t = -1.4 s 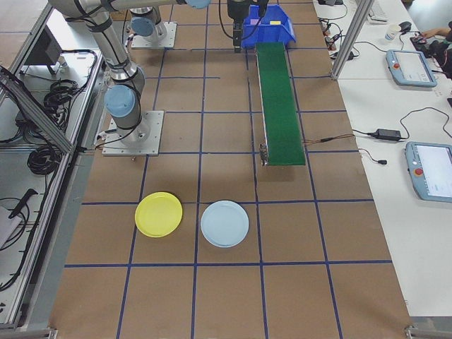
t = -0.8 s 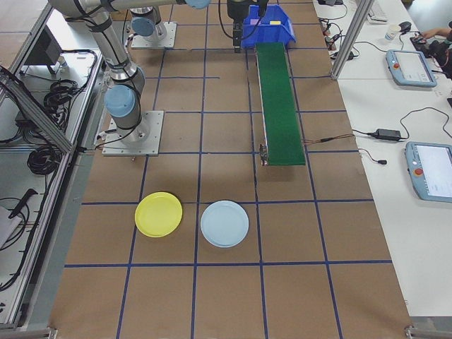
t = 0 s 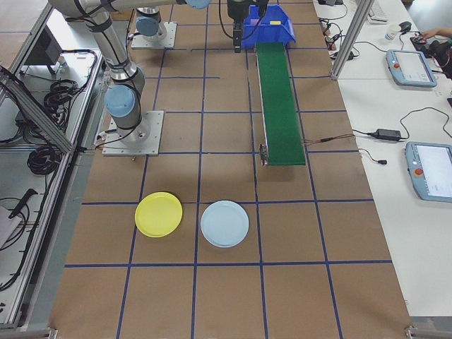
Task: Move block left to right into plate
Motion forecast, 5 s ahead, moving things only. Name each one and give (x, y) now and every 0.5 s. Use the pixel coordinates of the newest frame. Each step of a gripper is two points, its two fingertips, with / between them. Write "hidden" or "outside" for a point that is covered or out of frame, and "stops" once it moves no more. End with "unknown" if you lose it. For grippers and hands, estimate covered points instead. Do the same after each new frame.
purple block: hidden hidden hidden hidden hidden hidden hidden (270, 24) (270, 42) (271, 48) (272, 53)
robot's left gripper: outside/(259, 5) (258, 10)/(258, 20) (257, 15)/(257, 25) (257, 17)/(257, 27) (256, 26)/(256, 29) (263, 12)/(263, 15) outside (271, 24)/(272, 27) (270, 36)/(272, 45) (273, 31)/(275, 40) (273, 5)/(275, 15)

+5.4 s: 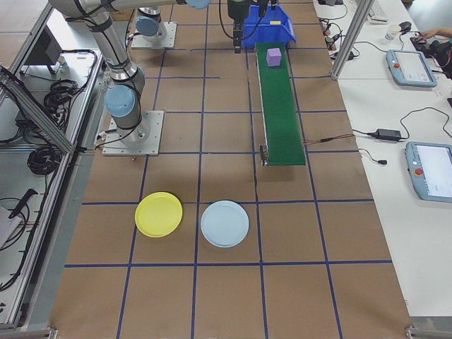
purple block: (273, 57) (274, 61) (275, 66) (275, 70) (276, 74) (277, 78) (278, 83) (278, 88) (279, 92) (280, 98) (281, 104)
yellow block: (275, 27) hidden hidden (278, 22) (279, 21) (280, 21) (277, 34) (274, 48) (275, 51) (275, 56) (276, 60)
robot's left gripper: outside/(275, 9) (277, 12)/(278, 21) (276, 26)/(276, 31) (278, 25)/(278, 28) (283, 8)/(283, 11) (279, 24)/(280, 27) (275, 34)/(277, 42) (276, 28)/(277, 36) outside/(267, 8) outside outside
robot's right gripper: (240, 37)/(238, 52) (240, 37)/(238, 52) (240, 37)/(238, 52) (240, 37)/(238, 52) (240, 37)/(239, 52) (241, 37)/(239, 52) (241, 38)/(239, 53) (244, 43)/(242, 58) (267, 85)/(265, 102) (285, 106)/(285, 125) (285, 108)/(290, 127)

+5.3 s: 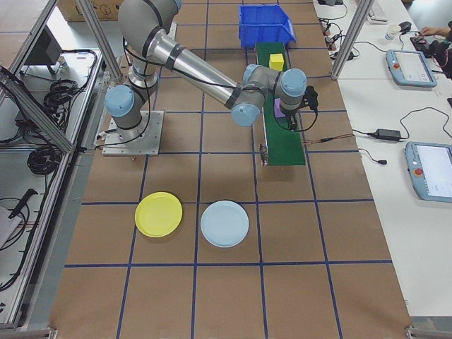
purple block: (281, 107) (281, 112) (282, 118) (283, 123) (284, 129) (285, 143) (276, 162) (255, 188) (235, 214) (225, 225) (221, 229)
yellow block: (276, 62) (277, 66) (278, 70) (278, 75) (279, 80) (280, 84) (281, 89) (281, 95) (282, 101) (282, 106) (283, 111)
robot's right gripper: (286, 107)/(291, 126) (287, 106)/(290, 125) (287, 106)/(289, 126) (285, 111)/(288, 130) (285, 123)/(286, 129) (288, 138)/(289, 142) (272, 164)/(272, 169) (242, 196)/(242, 205) (231, 204)/(229, 228) (237, 200)/(234, 223) (271, 160)/(268, 182)

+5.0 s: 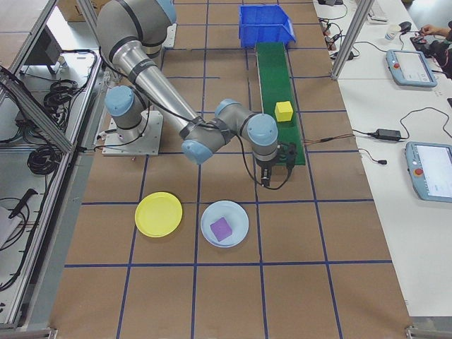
yellow block: (283, 111) hidden hidden (285, 129) (268, 143) (250, 158) (233, 173) (200, 191) (174, 205) stops
robot's right gripper: (270, 161)/(268, 183) (289, 131)/(285, 152) (293, 118)/(289, 138) (295, 115)/(294, 136) (290, 133)/(291, 138) (285, 148)/(286, 152) (241, 170)/(241, 176) (202, 185)/(199, 194) (182, 189)/(173, 211) (178, 193)/(169, 214) (185, 183)/(177, 204)

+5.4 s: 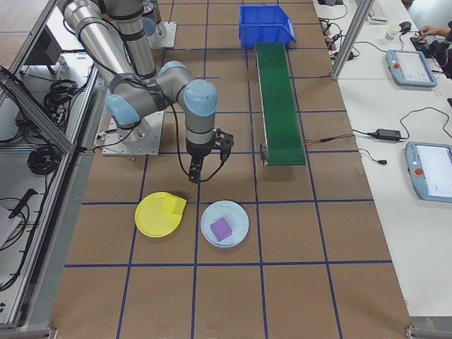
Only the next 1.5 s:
robot's right gripper: (209, 150)/(205, 170) (237, 82)/(237, 101) (239, 44)/(238, 58) (242, 41)/(242, 55)

